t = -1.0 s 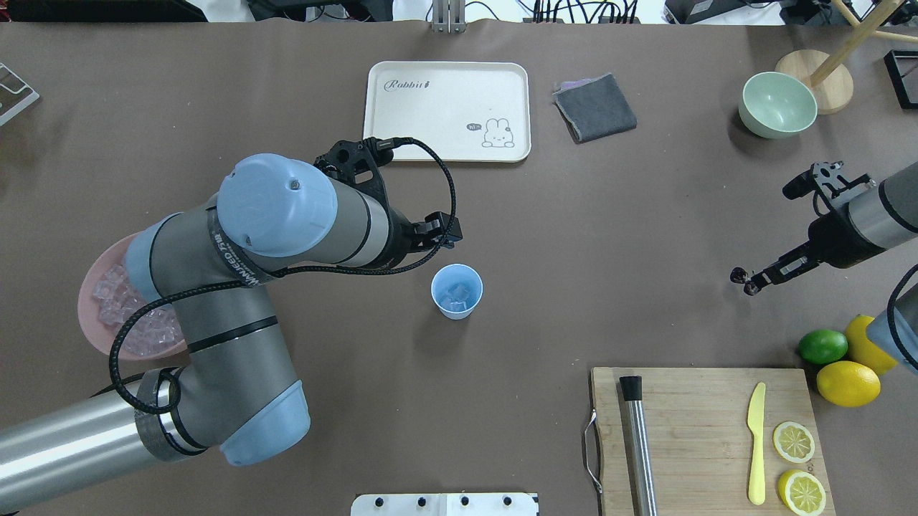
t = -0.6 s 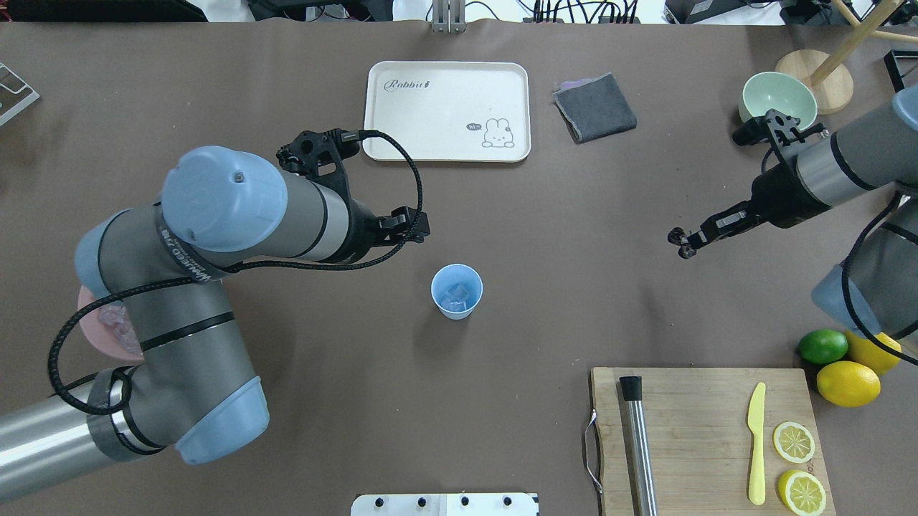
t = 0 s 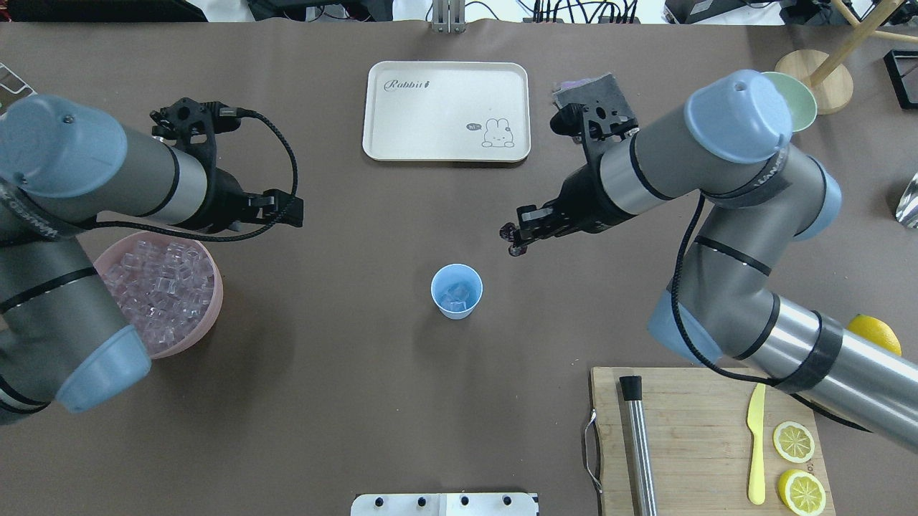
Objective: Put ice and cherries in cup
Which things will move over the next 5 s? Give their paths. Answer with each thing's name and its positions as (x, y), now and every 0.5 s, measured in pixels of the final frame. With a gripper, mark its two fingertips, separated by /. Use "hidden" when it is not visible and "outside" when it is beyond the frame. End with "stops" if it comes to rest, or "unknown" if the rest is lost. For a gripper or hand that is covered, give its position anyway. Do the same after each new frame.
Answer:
dark cherries: (512, 239) (484, 263) (458, 287) stops
robot's left gripper: (243, 223)/(299, 220) (197, 207)/(254, 208) (195, 208)/(251, 209) (197, 207)/(254, 206) (99, 172)/(154, 177) outside outside outside outside outside outside
robot's right gripper: (530, 238)/(530, 238) (471, 263)/(471, 263) (468, 277)/(468, 277) (456, 279)/(481, 276) (553, 220)/(605, 216) (754, 206)/(799, 187) outside outside outside outside outside

